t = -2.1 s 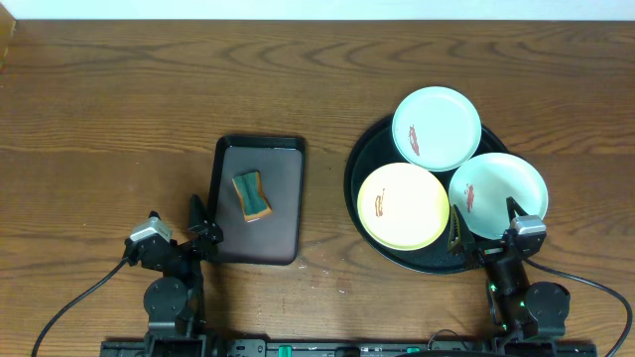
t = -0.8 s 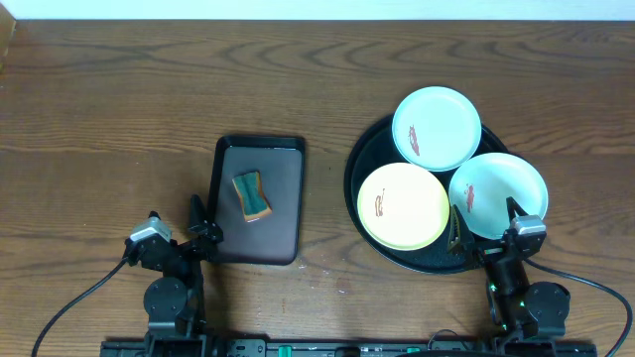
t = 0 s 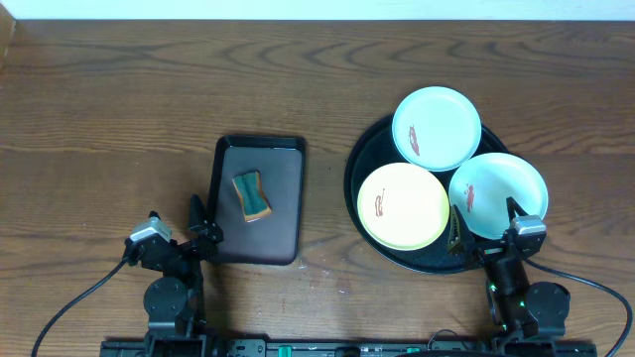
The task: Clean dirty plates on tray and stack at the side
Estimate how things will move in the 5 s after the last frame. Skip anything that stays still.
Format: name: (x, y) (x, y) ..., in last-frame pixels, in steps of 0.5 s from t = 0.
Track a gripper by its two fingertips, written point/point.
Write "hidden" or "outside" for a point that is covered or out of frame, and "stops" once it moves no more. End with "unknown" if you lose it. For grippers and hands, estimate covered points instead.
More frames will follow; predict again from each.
robot's left gripper: (157, 214)/(194, 198) (210, 195)/(227, 193) (181, 196)/(217, 176) (203, 186)/(240, 166) (219, 194)/(250, 179) (226, 192)/(258, 181) (234, 192)/(259, 184) (231, 203)/(268, 191) (257, 206)/(259, 205) (239, 185)/(256, 179) (230, 201)/(266, 188)

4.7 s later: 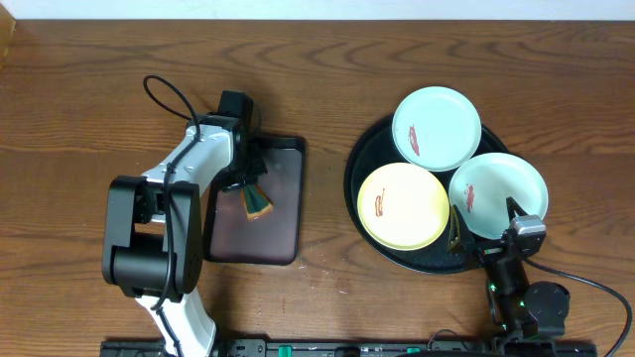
green and yellow sponge: (253, 195) (253, 195) (254, 194) (253, 197) (236, 157) (241, 175) (245, 163) (220, 117) (235, 155) (235, 145) (230, 127)
robot's left gripper: (245, 181)/(247, 180) (246, 199)/(256, 195) (243, 195)/(268, 185) (252, 195)/(254, 195) (231, 146)/(234, 145) (237, 163)/(239, 163) (241, 151)/(243, 151) (216, 113)/(218, 113) (227, 142)/(229, 142) (228, 132)/(230, 132) (244, 130)/(246, 130)

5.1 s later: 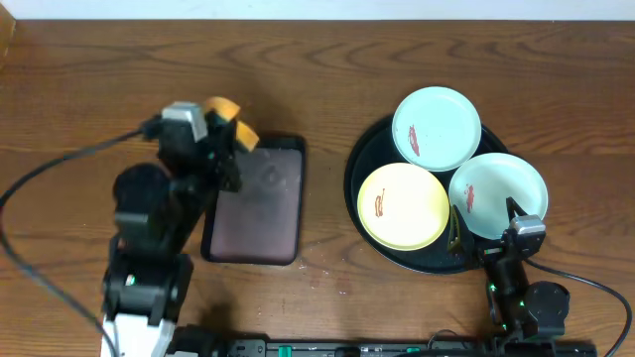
green and yellow sponge: (229, 124) (247, 167) (231, 144) (222, 125) (229, 138) (237, 158) (240, 177) (220, 163) (237, 167) (245, 170) (248, 171)
robot's left gripper: (231, 118)/(234, 119) (244, 142)/(246, 142) (233, 168)/(235, 168) (224, 130)/(226, 130) (222, 137)/(224, 137) (234, 156)/(236, 156) (237, 176)/(239, 176) (215, 159)/(218, 159) (240, 166)/(242, 165) (241, 169)/(244, 168) (243, 170)/(246, 169)
robot's right gripper: (455, 207)/(507, 200) (455, 207)/(507, 200) (455, 207)/(507, 200) (455, 207)/(507, 200) (452, 205)/(503, 195) (436, 235)/(482, 194) (432, 195)/(476, 159) (450, 157)/(494, 157) (447, 159)/(458, 158) (434, 187)/(443, 185) (436, 186)/(437, 186)

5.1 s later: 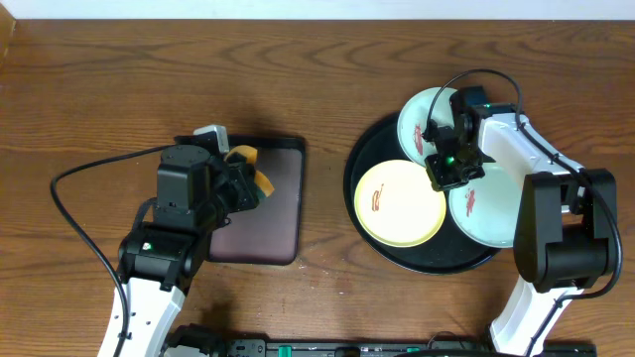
green and yellow sponge: (249, 172) (270, 168) (291, 166) (314, 166) (347, 178) (380, 190) (385, 180) (387, 182) (377, 169) (380, 170) (386, 175)
pale blue plate with red smear: (442, 130) (445, 131) (448, 131) (450, 132) (453, 133) stops
pale blue plate with red smear: (498, 203) (496, 209) (496, 211) (495, 214) (493, 216) stops
robot's left gripper: (249, 169)/(251, 168) (274, 166)/(276, 166) (296, 165)/(298, 165) (318, 154)/(320, 154) (372, 166)/(374, 166) (381, 190)/(383, 190) (387, 167)/(389, 167) (385, 177)/(387, 176) (358, 168)/(360, 168) (370, 161)/(372, 160) (384, 164)/(385, 163)
robot's right gripper: (436, 186)/(436, 186) (414, 188)/(414, 188) (431, 191)/(431, 191) (436, 188)/(436, 188) stops

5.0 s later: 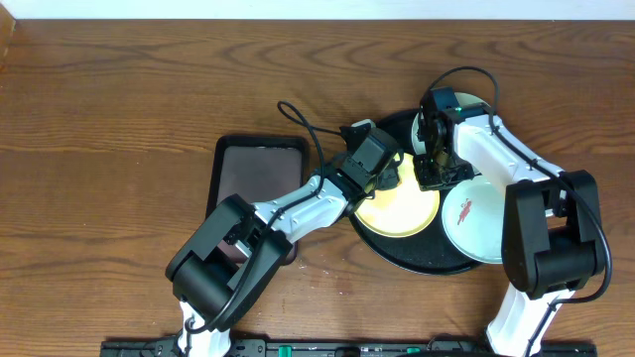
green and yellow sponge: (386, 175) (392, 174) (376, 174) (341, 155) (283, 169) (227, 190) stops
yellow plate: (395, 194) (395, 194) (392, 194) (390, 191) (389, 188) (394, 175) (416, 163) (416, 155) (411, 148) (409, 162) (502, 141)
robot's left gripper: (384, 164)/(385, 163) (389, 165)/(390, 164) (371, 170)/(373, 169) (344, 141)/(346, 141) (257, 167)/(259, 166) (215, 179)/(217, 177) stops
robot's right gripper: (436, 185)/(436, 185) (435, 185)/(435, 185) (435, 185)/(435, 185) (432, 184)/(432, 184) (427, 177)/(427, 177) (443, 158)/(443, 158) (465, 148)/(465, 148) (445, 131)/(445, 131) (439, 127)/(439, 127) (443, 138)/(443, 138) (562, 142)/(562, 142)

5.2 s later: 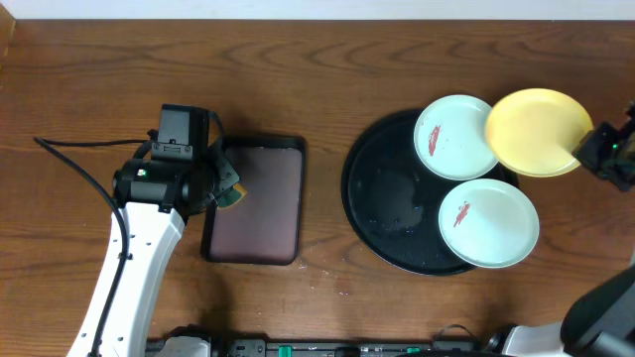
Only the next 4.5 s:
green and yellow sponge: (228, 190) (228, 190) (228, 190) (228, 190) (228, 190) (229, 191) (229, 191) (234, 191) (261, 187) (319, 176)
yellow plate: (539, 133) (552, 145) (559, 151) stops
pale blue plate with red smear: (459, 137) (459, 137) (459, 137) (459, 137) (459, 137) (452, 135) (439, 131) (411, 155) (393, 176) (394, 178)
robot's left gripper: (218, 180)/(220, 179) (218, 180)/(220, 179) (217, 180)/(220, 179) (218, 180)/(220, 179) (217, 180)/(220, 179) (218, 180)/(220, 179) (218, 182)/(220, 181) (219, 180)/(220, 179) (250, 175)/(252, 174) (328, 155)/(330, 154)
robot's right gripper: (590, 155)/(590, 155) (603, 177)/(603, 177) (581, 145)/(593, 161) (504, 97)/(548, 111) (478, 133)/(508, 141) (487, 135)/(499, 138) (485, 135)/(485, 135) (438, 158)/(438, 158) (437, 178)/(437, 178) (437, 178)/(437, 178)

